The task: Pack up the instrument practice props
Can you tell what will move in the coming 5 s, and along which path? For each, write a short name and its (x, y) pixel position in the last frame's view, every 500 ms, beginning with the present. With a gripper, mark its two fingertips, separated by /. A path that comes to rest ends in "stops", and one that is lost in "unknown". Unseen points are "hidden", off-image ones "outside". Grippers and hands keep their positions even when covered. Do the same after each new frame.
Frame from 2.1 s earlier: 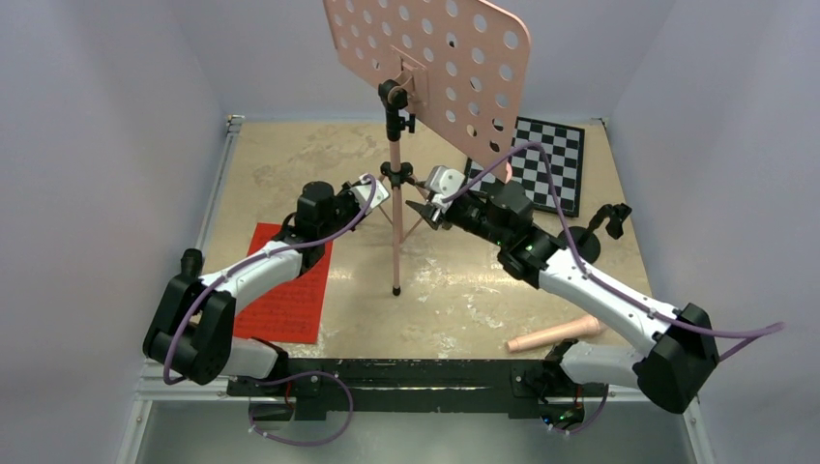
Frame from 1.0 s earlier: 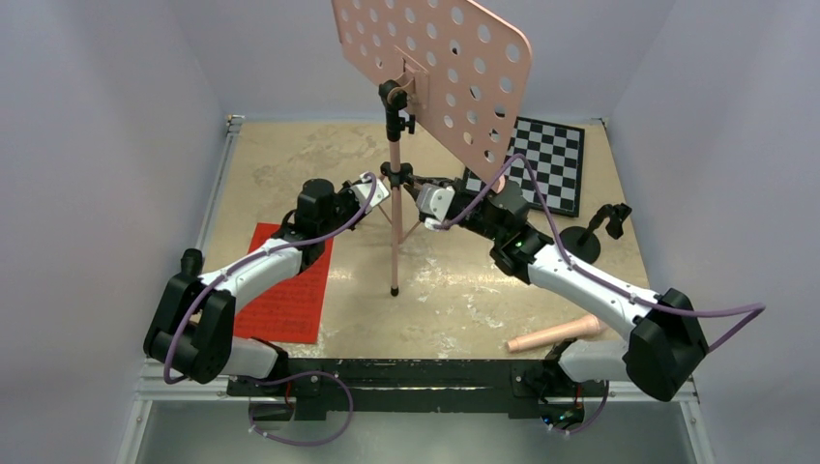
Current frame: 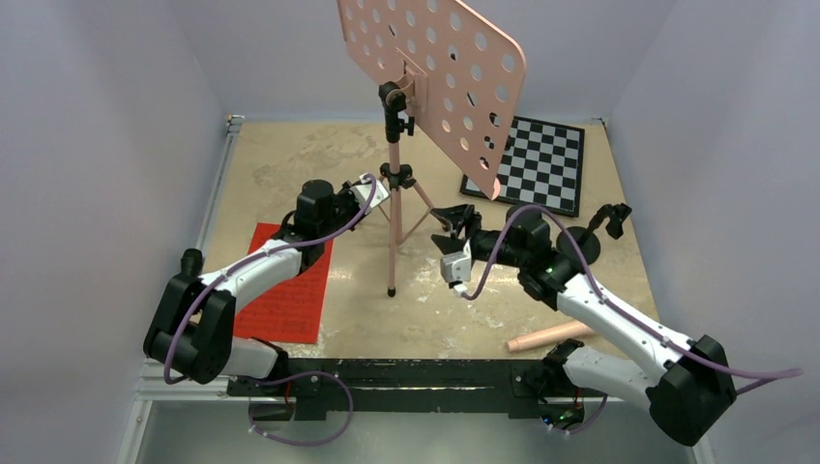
pink music stand: (424, 110) (421, 103) (418, 95) (416, 92) (416, 91) (416, 91) (416, 91) (415, 90) (423, 98) (431, 108) (432, 111)
robot's right gripper: (432, 236)/(431, 212) (441, 219)/(458, 201) (435, 206)/(451, 202) (435, 200)/(449, 199) (426, 174)/(438, 178) (414, 171)/(426, 175) (411, 171)/(423, 175) (414, 174)/(422, 174) (415, 177)/(423, 176) (412, 183)/(417, 179) (420, 194)/(429, 184)

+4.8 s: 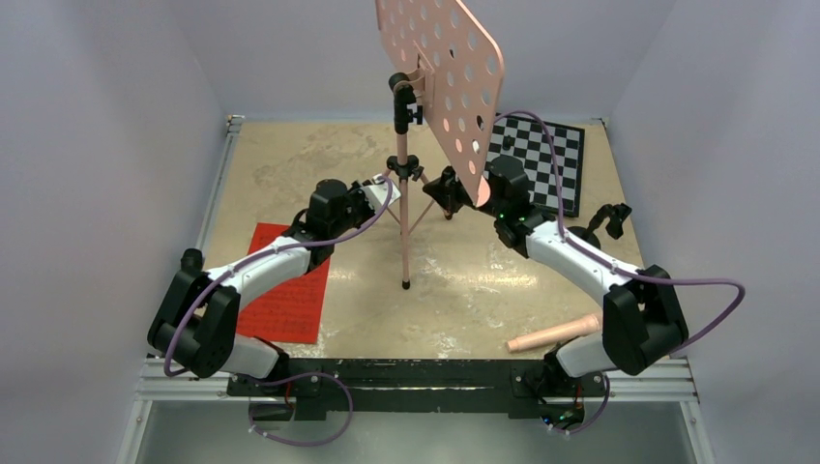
pink music stand: (432, 111) (432, 111) (432, 110) (432, 110) (432, 118) (428, 136) (431, 136) stops
robot's right gripper: (423, 188)/(424, 187) (414, 202)/(426, 190) (415, 171)/(425, 169) (416, 170)/(422, 167) (418, 172)/(423, 164) (420, 172)/(423, 163) (431, 183)/(432, 174) (450, 192)/(466, 170) (445, 165)/(456, 173) (442, 150)/(449, 166) (426, 162)/(430, 173)

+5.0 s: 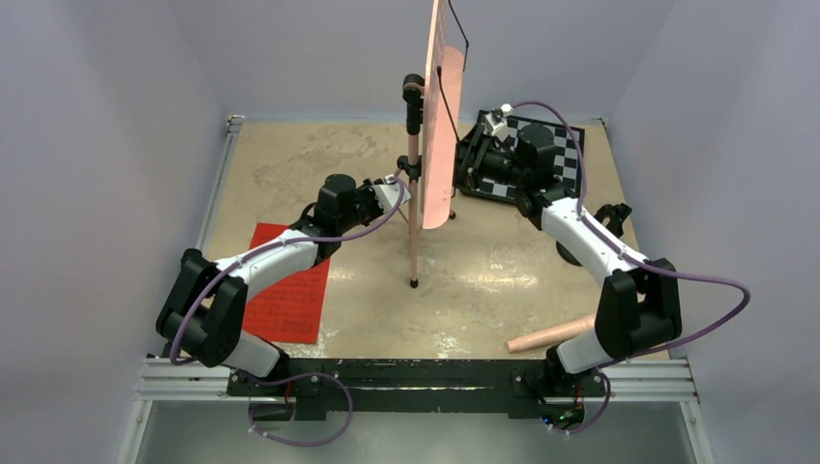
robot's right gripper: (426, 161)/(431, 173) (425, 164)/(428, 172) (424, 167)/(425, 168) (425, 170)/(425, 169) (422, 188)/(426, 175) (423, 214)/(426, 193) (427, 197)/(433, 181) (430, 181)/(440, 167) (432, 168)/(443, 155) (441, 172)/(463, 152) (449, 197)/(460, 179)

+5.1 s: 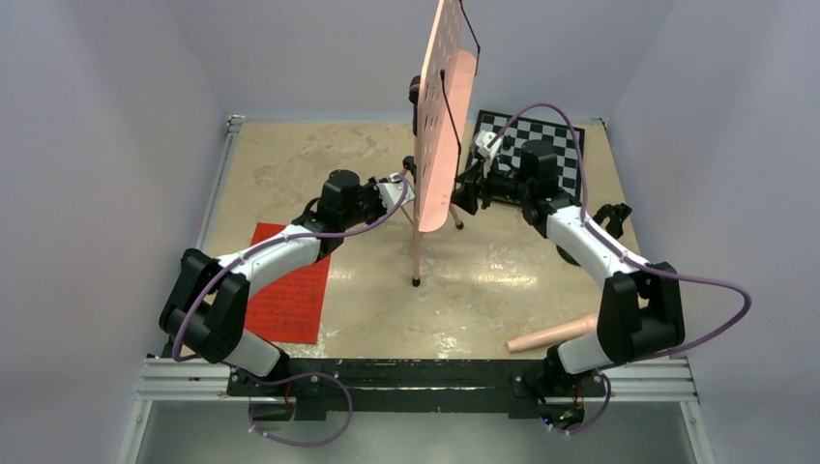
pink music stand: (441, 133) (441, 133) (446, 135) (446, 131) (442, 138) (440, 141) (442, 129) (443, 118) (439, 108) (406, 112) (399, 138)
robot's left gripper: (387, 198)/(389, 202) (387, 198)/(389, 202) (390, 199)/(392, 204) (393, 209)/(395, 214) (359, 250)/(366, 283) (334, 201)/(358, 229) (392, 151)/(403, 184) (436, 154)/(440, 173) (447, 150)/(448, 155) (433, 155)/(434, 157) (420, 183)/(421, 181)
robot's right gripper: (445, 197)/(454, 180) (430, 190)/(433, 184) (435, 191)/(437, 186) (440, 205)/(443, 200) (440, 212)/(443, 207) (441, 213)/(443, 208) (440, 211)/(443, 207) (438, 212)/(440, 208) (449, 212)/(452, 208) (449, 218)/(452, 214) (437, 222)/(441, 221)

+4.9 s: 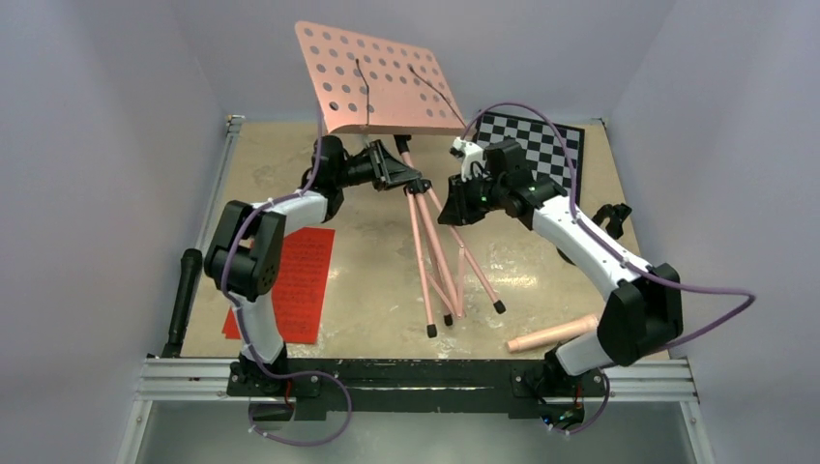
pink music stand: (397, 135) (410, 166) (393, 183) (386, 189) stops
robot's left gripper: (420, 177)/(422, 175) (420, 193)/(421, 189) (395, 227)/(404, 205) (376, 269)/(391, 247) (358, 277)/(376, 270) (370, 249)/(387, 253) (350, 225)/(369, 239) (351, 261)/(371, 265) (379, 287)/(400, 284) (396, 274)/(419, 265) (404, 267)/(424, 257)
robot's right gripper: (438, 219)/(442, 218) (434, 225)/(438, 224) (423, 223)/(427, 222) (418, 229)/(421, 230) (415, 227)/(422, 229) (445, 226)/(453, 211) (434, 283)/(435, 262) (425, 285)/(433, 271) (422, 285)/(437, 273) (431, 264)/(456, 247) (421, 276)/(444, 267)

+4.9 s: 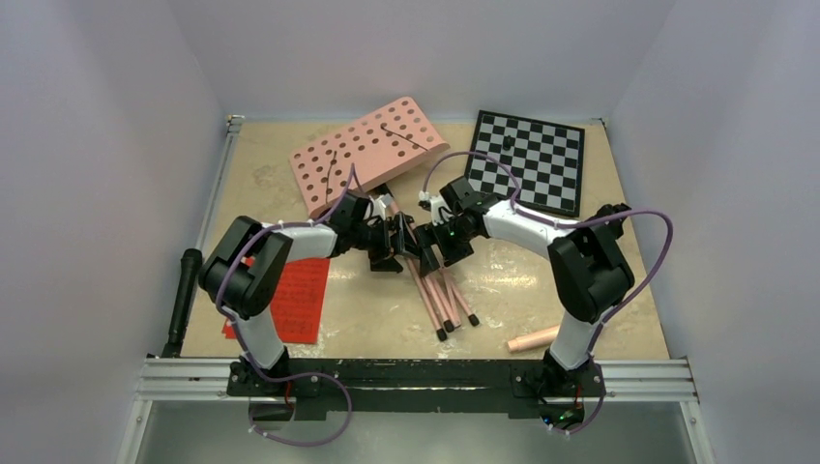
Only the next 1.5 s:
robot's left gripper: (403, 268)/(423, 257) (402, 263)/(417, 258) (386, 267)/(398, 267) (376, 264)/(404, 263)
robot's right gripper: (422, 275)/(445, 266) (410, 282)/(425, 278) (384, 288)/(400, 290) (393, 289)/(418, 290)

